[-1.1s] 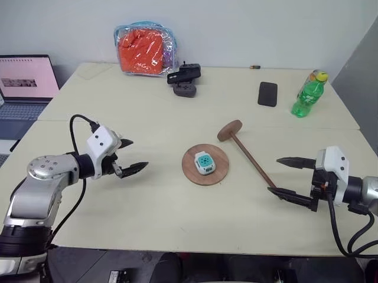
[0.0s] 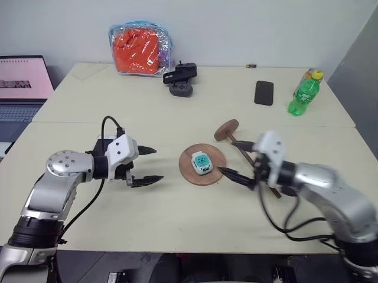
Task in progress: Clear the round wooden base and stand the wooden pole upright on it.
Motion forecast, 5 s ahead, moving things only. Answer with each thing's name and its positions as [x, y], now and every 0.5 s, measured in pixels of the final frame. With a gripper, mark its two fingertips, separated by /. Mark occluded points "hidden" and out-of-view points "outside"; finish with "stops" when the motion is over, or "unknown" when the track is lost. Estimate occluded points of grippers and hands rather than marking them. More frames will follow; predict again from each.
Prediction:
white and teal plug adapter: [203, 163] [203, 162] [203, 159] [235, 146] [311, 146] [333, 167] [333, 167] hidden hidden hidden hidden
wooden pole with disc top: [243, 149] [243, 149] [243, 149] [243, 149] [243, 149] [243, 149] [243, 149] [243, 149] [243, 149] [243, 150] [231, 111]
left gripper: [157, 151]/[164, 176] [162, 152]/[167, 178] [165, 149]/[170, 175] [185, 144]/[191, 171] [236, 134]/[244, 163] [254, 133]/[261, 162] [209, 132]/[215, 160] [194, 141]/[198, 168] [201, 141]/[205, 169] [199, 142]/[205, 170] [175, 137]/[184, 163]
right gripper: [230, 143]/[217, 167] [202, 151]/[187, 166] [203, 152]/[192, 164] [237, 141]/[224, 151] [311, 139]/[297, 147] [336, 153]/[320, 161] [326, 131]/[298, 145] [252, 133]/[238, 151] [241, 137]/[229, 151] [239, 142]/[232, 150] [227, 110]/[220, 114]

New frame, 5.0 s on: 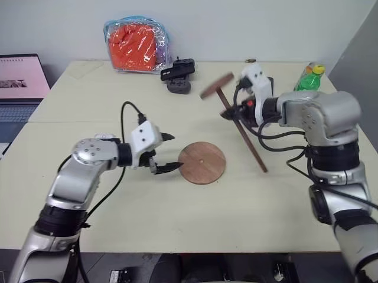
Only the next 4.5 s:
wooden pole with disc top: [231, 111] [203, 77] [200, 95] [196, 102] [196, 106] [198, 108] [200, 108] stops
left gripper: [175, 137]/[184, 163] [159, 140]/[167, 166] [167, 145]/[172, 172] [168, 148]/[173, 175] [166, 150]/[171, 177] [167, 149]/[172, 176] [168, 148]/[173, 175] stops
right gripper: [227, 110]/[220, 114] [193, 84]/[188, 92] [194, 100]/[187, 103] [190, 107]/[183, 110] [191, 111]/[184, 115] [193, 113]/[186, 116] [195, 115]/[188, 119] [198, 123]/[189, 130] [202, 131]/[190, 141] [201, 135]/[188, 147]

